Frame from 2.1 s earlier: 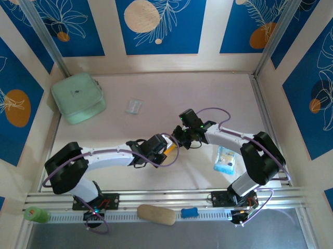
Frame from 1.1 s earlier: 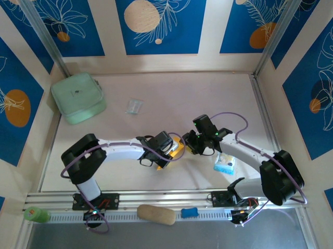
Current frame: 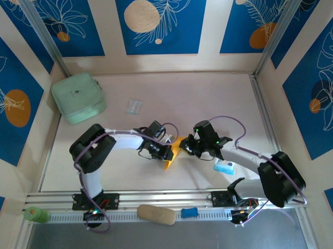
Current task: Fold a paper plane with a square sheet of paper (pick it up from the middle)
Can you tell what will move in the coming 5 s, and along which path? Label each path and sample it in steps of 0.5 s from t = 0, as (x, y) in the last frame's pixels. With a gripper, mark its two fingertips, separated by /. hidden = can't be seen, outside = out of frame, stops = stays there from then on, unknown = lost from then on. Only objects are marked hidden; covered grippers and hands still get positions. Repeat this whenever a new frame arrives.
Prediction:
robot's left gripper: (172, 160)/(172, 160) (171, 158)/(171, 158) (171, 155)/(171, 155) (170, 156)/(170, 156) (170, 156)/(170, 156) (170, 156)/(170, 156) (166, 158)/(168, 157) (165, 160)/(165, 160) stops
robot's right gripper: (180, 147)/(182, 148) (178, 144)/(179, 145) (171, 141)/(172, 142) (172, 140)/(173, 141) (171, 141)/(172, 142) stops

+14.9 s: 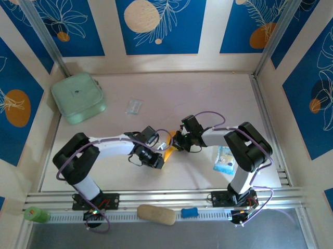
robot's left gripper: (160, 168)/(162, 168) (167, 152)/(167, 152) (174, 153)/(174, 153) (167, 159)/(167, 159) (161, 162)/(161, 162) (169, 153)/(169, 153) (168, 153)/(168, 153) stops
robot's right gripper: (171, 145)/(172, 146) (171, 145)/(172, 146) (171, 145)/(172, 146) (171, 145)/(172, 146) (171, 145)/(172, 146) (171, 145)/(172, 146) (171, 145)/(172, 146) (170, 141)/(171, 142) (180, 135)/(181, 136) (186, 126)/(187, 127) (173, 139)/(174, 140)

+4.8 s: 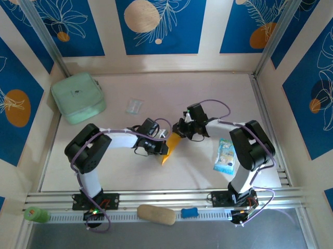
orange folded paper plane: (171, 144) (170, 145) (170, 145) (170, 145) (170, 145) (169, 146) (169, 146) (169, 146) (169, 146) (167, 149) (167, 149)
robot's left gripper: (168, 154)/(168, 154) (165, 155)/(165, 155) (172, 151)/(172, 151) (169, 161)/(169, 161) (166, 162)/(166, 162) (165, 162)/(165, 162) (169, 155)/(169, 155) (167, 159)/(167, 159) (164, 161)/(165, 161) (159, 151)/(160, 151) (156, 151)/(157, 150)
robot's right gripper: (173, 131)/(174, 132) (174, 139)/(174, 139) (173, 140)/(173, 140) stops

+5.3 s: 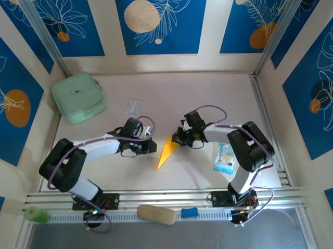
orange folded paper plane: (168, 149) (168, 149) (168, 149) (168, 149) (167, 150) (167, 151) (166, 152) (166, 152) (160, 147) (157, 146) (155, 147)
robot's left gripper: (156, 150)/(157, 150) (155, 151)/(156, 150) (155, 151)/(156, 151) (155, 151)/(157, 150) (157, 154)/(160, 153) (158, 156)/(161, 155) (160, 157)/(163, 157) (163, 157)/(165, 157) (161, 153)/(161, 153) (151, 151)/(151, 151) (151, 152)/(151, 152)
robot's right gripper: (173, 141)/(173, 141) (173, 140)/(174, 141) (173, 140)/(174, 141) (174, 138)/(175, 139) (173, 144)/(174, 145) (171, 151)/(172, 151) (171, 154)/(172, 155) (170, 155)/(171, 155) (172, 153)/(173, 153) (172, 147)/(173, 148) (172, 147)/(173, 147)

